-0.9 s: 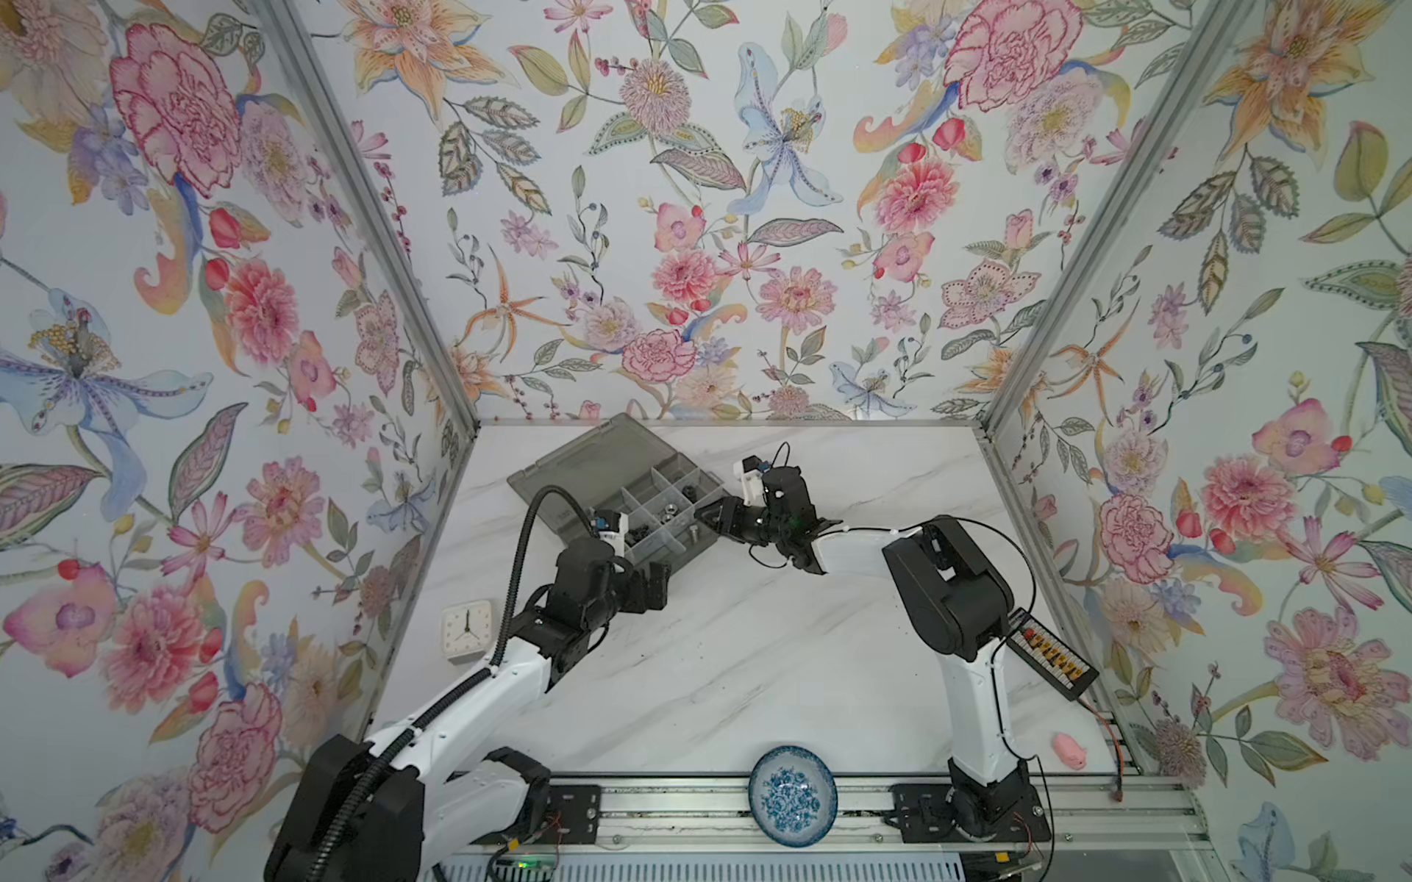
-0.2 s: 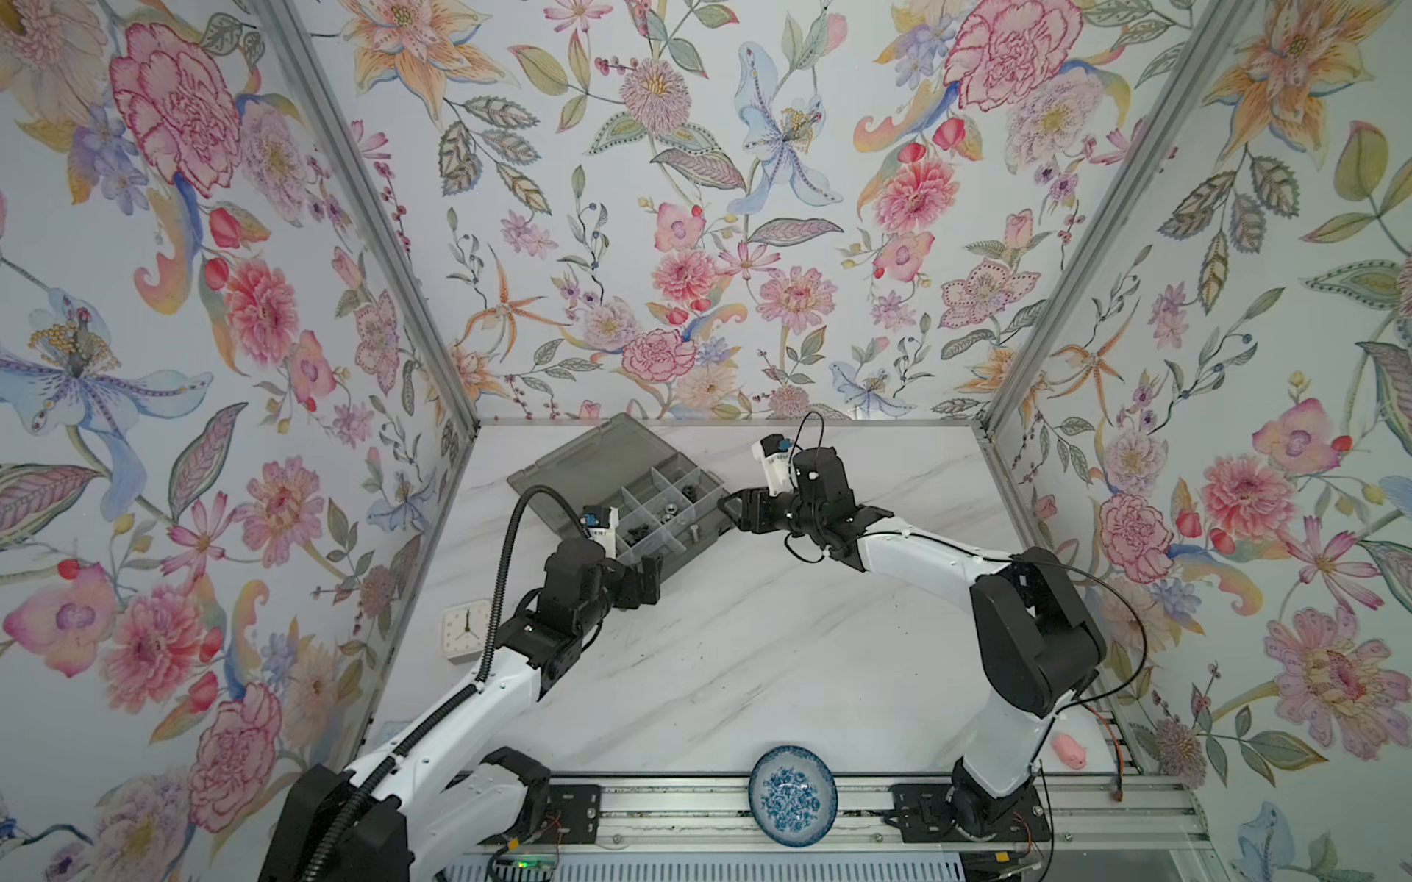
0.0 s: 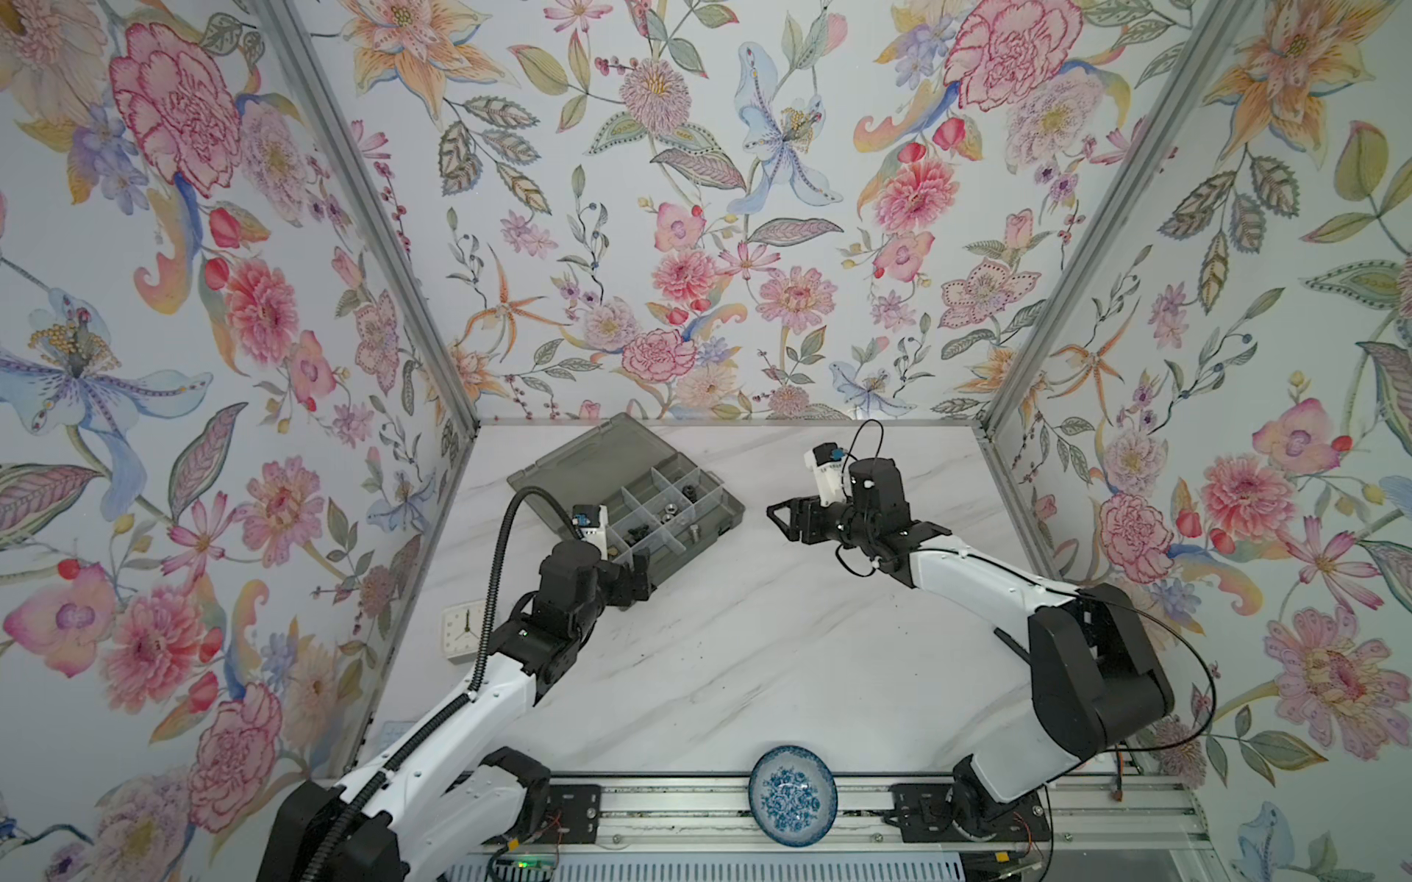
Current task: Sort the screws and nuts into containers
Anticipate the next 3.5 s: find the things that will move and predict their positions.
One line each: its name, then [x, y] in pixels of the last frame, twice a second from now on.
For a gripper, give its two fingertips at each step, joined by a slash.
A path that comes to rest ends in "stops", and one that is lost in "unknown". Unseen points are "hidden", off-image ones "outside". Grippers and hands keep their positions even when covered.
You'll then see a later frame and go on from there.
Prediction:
robot's left gripper: [591, 551]/[648, 552] [556, 540]/[616, 535] [540, 529]/[601, 526] [528, 526]/[588, 528] [504, 536]/[564, 532] stops
robot's right gripper: [767, 511]/[793, 507] [843, 532]/[886, 528] [899, 557]/[951, 557] [901, 554]/[954, 554] [890, 547]/[944, 543] stops

